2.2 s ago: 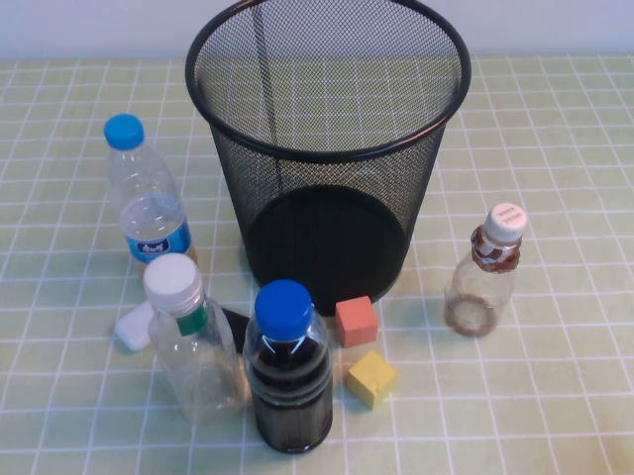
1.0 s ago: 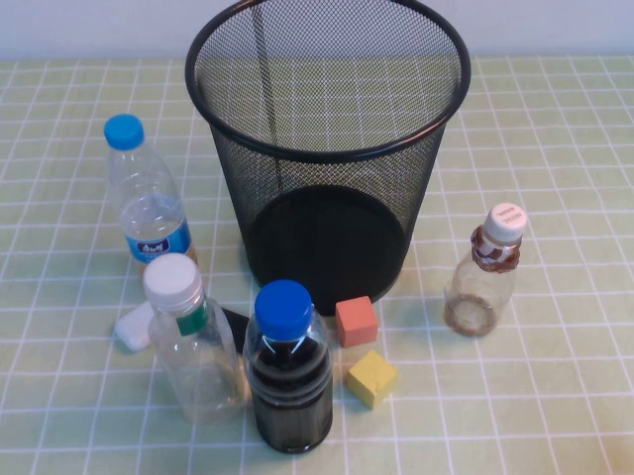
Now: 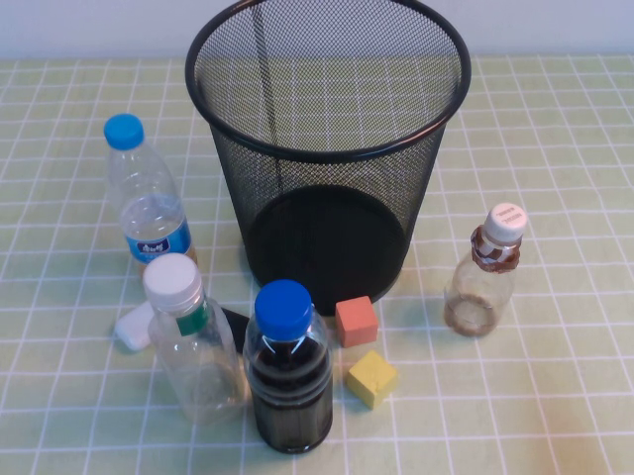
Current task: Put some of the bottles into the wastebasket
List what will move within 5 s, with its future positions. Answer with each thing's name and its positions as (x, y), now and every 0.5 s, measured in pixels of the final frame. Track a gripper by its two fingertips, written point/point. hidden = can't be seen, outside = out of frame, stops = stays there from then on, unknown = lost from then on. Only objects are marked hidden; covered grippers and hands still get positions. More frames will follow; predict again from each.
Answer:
small clear bottle with brown neck label: (484, 276) (484, 276) (484, 276) (484, 276) (484, 276) (486, 276) (480, 257) (442, 166) (405, 75) (366, 26) (335, 126)
robot's right gripper: outside outside outside outside (582, 231)/(593, 228) (490, 249)/(550, 225) (519, 252)/(548, 242) (619, 146)/outside outside outside (382, 114)/(406, 104)

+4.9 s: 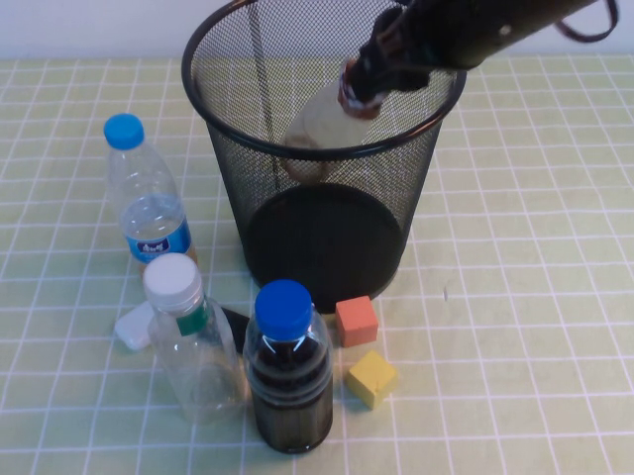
small clear bottle with brown neck label: (332, 122) (350, 144) (372, 191) (381, 224) (349, 223) (337, 239) (335, 243) stops
black mesh wastebasket: (324, 143) (340, 148) stops
robot's left gripper: outside outside outside outside outside outside outside (73, 320)/(73, 320) (138, 272)/(138, 272) (148, 292)/(171, 312) (154, 282)/(199, 312)
robot's right gripper: (386, 99)/(411, 89) (387, 124)/(413, 112) (394, 99)/(429, 82) (438, 38)/(471, 22) outside outside outside outside outside outside outside

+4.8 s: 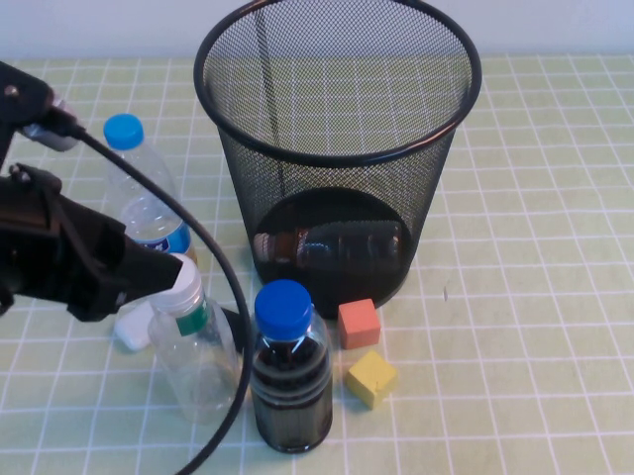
clear bottle with green neck label: (195, 346) (195, 346) (193, 337) (179, 215) (273, 40) (311, 95) (297, 153) (280, 171) stops
robot's left gripper: (153, 275)/(197, 306) (162, 297)/(207, 331) (182, 307)/(214, 328) (153, 159)/(192, 184) outside (296, 56)/(332, 62) (299, 80)/(340, 87) (279, 78)/(283, 79) (196, 65)/(197, 65) (68, 321)/(68, 321) outside

